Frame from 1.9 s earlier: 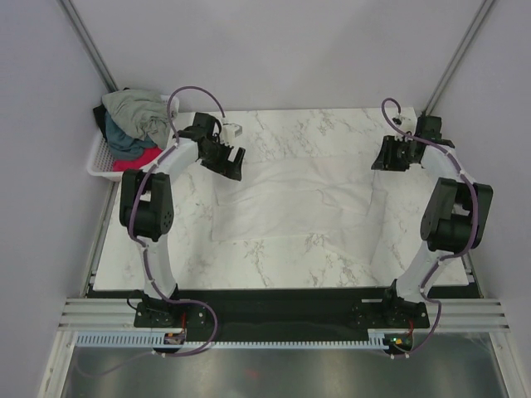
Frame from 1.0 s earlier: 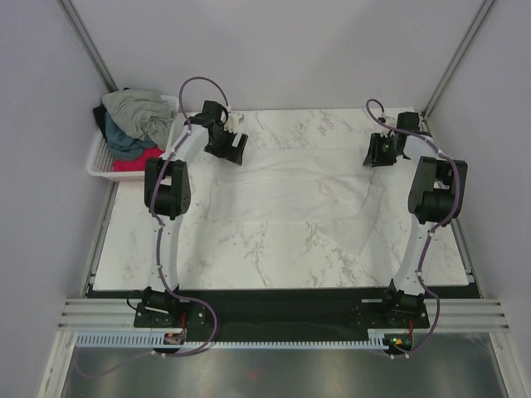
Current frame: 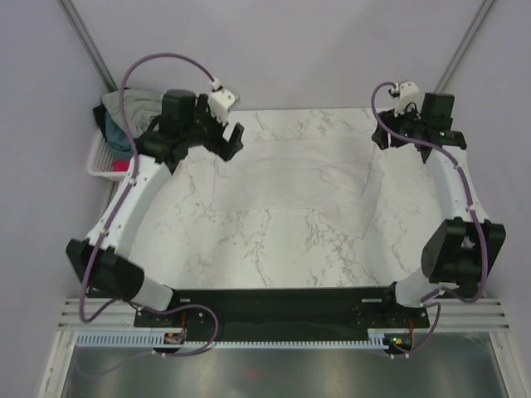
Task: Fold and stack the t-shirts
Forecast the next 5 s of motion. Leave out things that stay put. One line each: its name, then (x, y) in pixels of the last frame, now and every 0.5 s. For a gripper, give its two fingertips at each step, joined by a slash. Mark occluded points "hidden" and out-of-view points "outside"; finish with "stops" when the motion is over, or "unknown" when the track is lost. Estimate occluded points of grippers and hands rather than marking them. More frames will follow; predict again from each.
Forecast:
white t-shirt: (300, 178) (300, 178) (299, 176) (297, 175) (297, 175) (297, 175) (297, 172) (297, 166) (297, 163) stops
robot's left gripper: (221, 126)/(243, 145) (221, 198)/(234, 217) (215, 203)/(227, 220) (214, 206)/(225, 221) (213, 205)/(221, 216) (215, 211)/(215, 211) (220, 179)/(220, 179) (218, 172)/(218, 172) (219, 157)/(219, 157) (216, 157)/(216, 157) (213, 157)/(213, 157)
robot's right gripper: (371, 138)/(388, 132) (355, 242)/(362, 225) (357, 243)/(361, 228) (358, 235)/(359, 232) (357, 231)/(358, 230) (358, 225)/(358, 225) (360, 180)/(360, 180) (360, 151)/(360, 151) (354, 134)/(354, 134) stops

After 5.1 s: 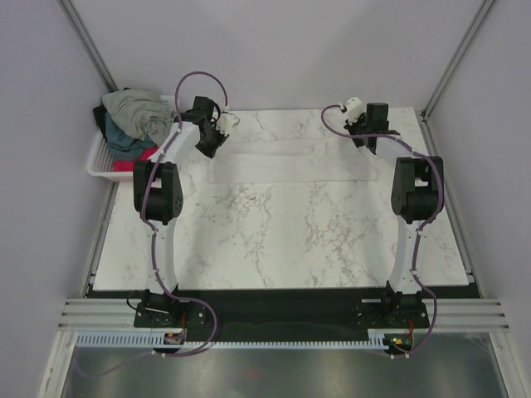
white t-shirt: (295, 160) (295, 160) (295, 160) (295, 161) (294, 166) (289, 173) (288, 175) (291, 177) (293, 183) stops
robot's left gripper: (212, 157)/(212, 157) (203, 144)/(216, 153) (226, 159)/(237, 167) (227, 175)/(237, 182) (247, 212)/(256, 222) (257, 217)/(265, 230) (243, 214)/(252, 227) (247, 217)/(253, 231) (277, 242)/(280, 257) (300, 242)/(304, 257) (299, 222)/(305, 243)
robot's right gripper: (354, 136)/(354, 136) (352, 128)/(369, 120) (330, 155)/(343, 157) (326, 157)/(338, 160) (318, 141)/(330, 143) (315, 136)/(327, 139) (324, 132)/(335, 136) (313, 141)/(324, 146) (302, 134)/(313, 140) (297, 132)/(308, 137) (319, 108)/(332, 112)

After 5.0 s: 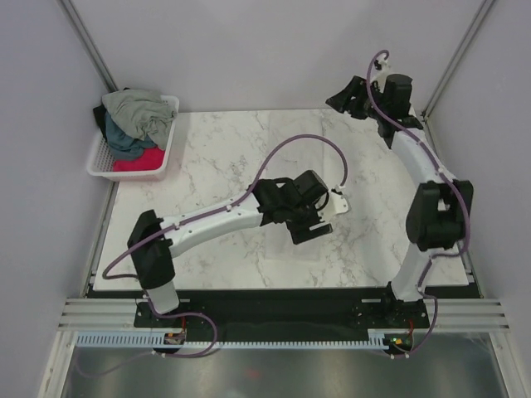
white t-shirt: (294, 185) (294, 185) (294, 185) (294, 185) (294, 185) (294, 185) (294, 185) (295, 181) (295, 170) (295, 158) (295, 156)
robot's left gripper: (300, 213)/(307, 237) (240, 218)/(256, 224) (243, 252)/(256, 246) (247, 252)/(258, 246) (255, 255)/(266, 249) (265, 254)/(273, 250) (270, 256)/(273, 255) (272, 251)/(272, 251) (273, 203)/(273, 203) (275, 168)/(275, 168) (266, 163)/(278, 159)
robot's right gripper: (326, 103)/(339, 107) (330, 214)/(341, 224) (323, 242)/(334, 254) (318, 246)/(328, 257) (314, 247)/(323, 257) (313, 249)/(320, 257) (312, 254)/(314, 256) (315, 250)/(315, 250) (319, 206)/(319, 206) (317, 166)/(317, 166) (322, 151)/(330, 159)

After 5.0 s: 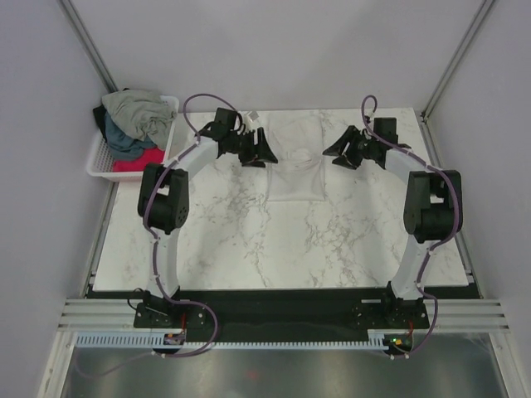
white t-shirt: (295, 156) (295, 156) (295, 156) (295, 156) (296, 159) (298, 168) (300, 177) (302, 180) (304, 159) stops
robot's left gripper: (265, 165)/(277, 161) (258, 207)/(269, 200) (263, 201)/(273, 194) (269, 198)/(272, 195) (272, 199)/(272, 199) (272, 193)/(272, 193) (275, 192)/(275, 192) (275, 174)/(275, 174) (276, 139)/(276, 139) (272, 144)/(272, 144) (271, 144)/(271, 144)
robot's right gripper: (324, 153)/(332, 161) (328, 190)/(335, 199) (321, 191)/(328, 200) (316, 190)/(321, 196) (320, 193)/(320, 193) (325, 196)/(325, 196) (329, 197)/(329, 197) (330, 188)/(330, 188) (326, 140)/(328, 142) (312, 130)/(312, 130) (331, 126)/(334, 132)

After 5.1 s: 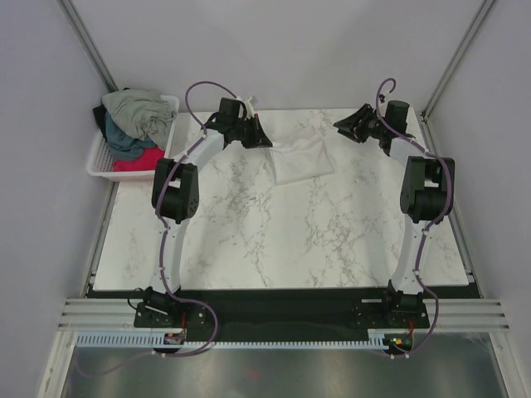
white t-shirt: (301, 157) (300, 158) (300, 159) (300, 159) (300, 162) (300, 172) (300, 183) (301, 190) stops
robot's left gripper: (271, 145)/(271, 145) (272, 140)/(272, 140) (275, 142)/(275, 142) (275, 143)/(275, 143) (274, 147)/(274, 147) (274, 159)/(274, 159) (273, 184)/(273, 184) (272, 189)/(272, 189) (278, 163)/(278, 163) (262, 165)/(278, 161) (250, 178)/(265, 171)
robot's right gripper: (334, 126)/(337, 131) (327, 130)/(331, 136) (312, 140)/(316, 146) (313, 135)/(316, 140) (313, 140)/(313, 141) (321, 149)/(321, 149) (325, 181)/(325, 181) (329, 189)/(329, 189) (326, 163)/(326, 163) (332, 142)/(339, 148) (330, 169)/(337, 176)

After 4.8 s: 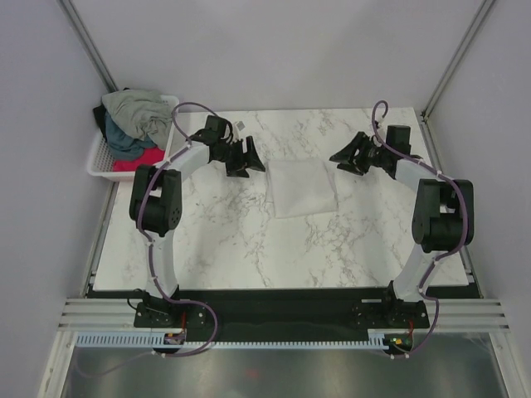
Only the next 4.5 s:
white t-shirt: (302, 188) (302, 188) (302, 188) (304, 190) (312, 183) (353, 155) (381, 139) (401, 131) (407, 128) (409, 130)
robot's left gripper: (250, 175)/(265, 170) (257, 186)/(270, 178) (271, 191)/(281, 184) (279, 195)/(289, 188) (276, 192)/(291, 184) (258, 184)/(275, 179) (255, 186)/(273, 181) (253, 189)/(271, 186) (257, 191)/(276, 189) (257, 192)/(277, 190)
robot's right gripper: (331, 159)/(338, 166) (329, 178)/(337, 186) (327, 178)/(335, 186) (322, 182)/(327, 188) (328, 174)/(328, 174) (372, 154)/(372, 154) (399, 138)/(399, 138) (422, 131)/(422, 131) (431, 125)/(431, 125) (426, 127)/(444, 125)

